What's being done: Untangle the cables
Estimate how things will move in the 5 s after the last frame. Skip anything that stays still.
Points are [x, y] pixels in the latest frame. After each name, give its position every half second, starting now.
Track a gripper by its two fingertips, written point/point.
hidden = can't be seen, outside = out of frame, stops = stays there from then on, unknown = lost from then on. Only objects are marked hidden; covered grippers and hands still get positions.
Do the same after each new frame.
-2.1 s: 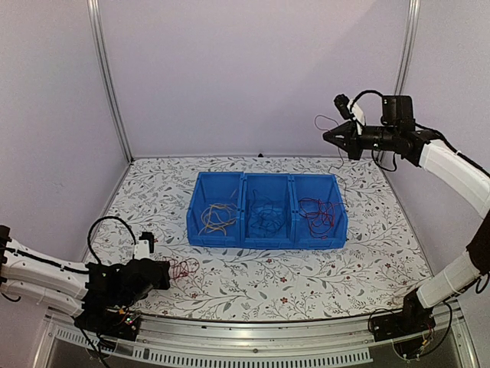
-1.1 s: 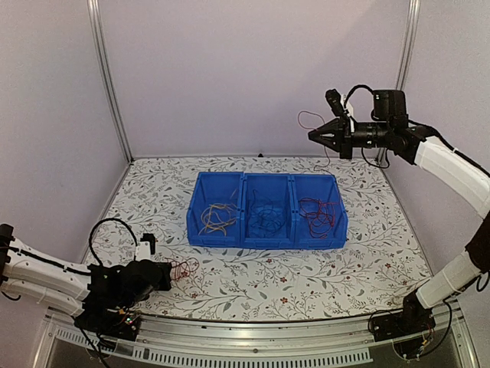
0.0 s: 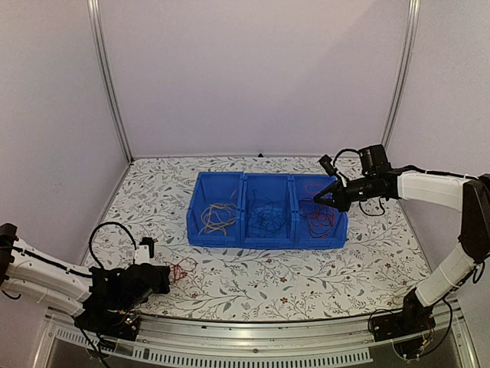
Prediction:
thin red cable: [180, 271] [180, 271] [198, 270] [244, 262] [261, 260] [262, 259] [260, 258] [250, 259] [266, 236] [276, 201] [289, 197]
robot's left gripper: [168, 269]/[168, 269] [168, 269]/[168, 269] [185, 260]/[186, 260] [235, 244]/[235, 245] [252, 243]/[253, 243] [254, 241]/[254, 242] [253, 240]/[254, 241] [233, 244]/[239, 246] [223, 261]/[224, 262] [192, 272]/[192, 272] [182, 273]/[183, 273]
robot's right gripper: [315, 199]/[315, 199] [314, 199]/[321, 193] [297, 201]/[299, 185] [263, 242]/[258, 223] [267, 253]/[260, 235] [266, 252]/[260, 239] [261, 245]/[261, 245] [268, 240]/[268, 240] [294, 208]/[294, 208] [326, 155]/[326, 155] [353, 98]/[353, 98]

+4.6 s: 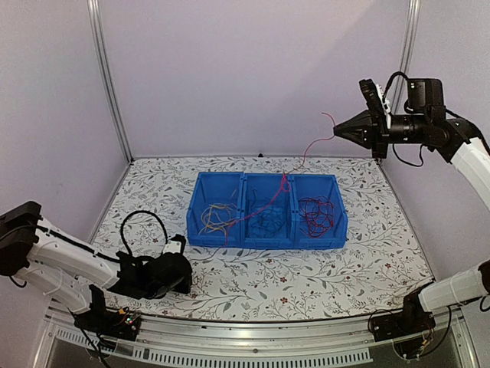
thin red cable: [277, 192] [293, 199] [307, 207] [307, 217] [302, 223] [302, 224] [296, 231] [291, 239] [288, 259] [285, 261] [282, 263]
robot's left gripper: [187, 273]/[188, 273] [182, 273]/[183, 273] [194, 251]/[211, 259] [219, 226]/[235, 243] [271, 216]/[285, 235] [295, 225]/[301, 237] [293, 225]/[293, 226] [272, 206]/[273, 206] [278, 233]/[279, 233] [277, 231]/[277, 232] [280, 224]/[284, 228]
robot's right gripper: [335, 131]/[335, 131] [352, 100]/[352, 100] [332, 146]/[332, 146] [324, 160]/[324, 160] [316, 170]/[316, 170] [315, 171]/[315, 171] [315, 181]/[311, 173] [314, 203]/[310, 187] [298, 228]/[289, 210] [286, 236]/[283, 231] [282, 232]/[282, 232]

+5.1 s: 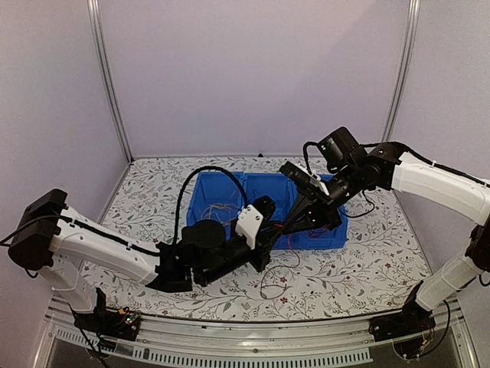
thin red cable: [282, 263] [278, 262] [265, 243] [269, 214] [298, 206] [292, 207] [288, 213] [291, 186] [298, 133] [305, 129] [332, 137]
robot's left gripper: [280, 223]/[284, 226] [272, 218]/[277, 222] [257, 196]/[270, 202] [198, 186]/[214, 184] [160, 197]/[173, 193] [239, 192]/[261, 210] [272, 170]/[303, 190] [235, 152]/[268, 152] [188, 167]/[219, 161] [175, 184]/[206, 179] [162, 216]/[190, 216]
robot's right gripper: [282, 232]/[282, 232] [282, 232]/[282, 232] [282, 233]/[282, 233] [304, 198]/[304, 198] [323, 166]/[323, 166] [313, 171]/[313, 171] [303, 184]/[303, 184] [317, 158]/[317, 158] [349, 110]/[349, 110] [360, 95]/[360, 95] [369, 83]/[369, 83]

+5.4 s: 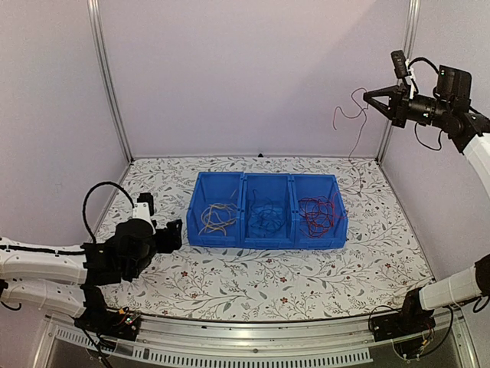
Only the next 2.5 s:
thin red cable: [355, 143] [343, 158] [329, 185] [319, 208] [317, 214] [317, 215]
robot's left gripper: [156, 223]/[181, 222] [159, 227]/[185, 226] [163, 230]/[188, 230] [165, 228]/[190, 228] stops
robot's right gripper: [365, 97]/[365, 96] [358, 119]/[358, 119] [342, 157]/[342, 157] [326, 196]/[326, 196] [304, 215]/[304, 215] [316, 205]/[316, 204]

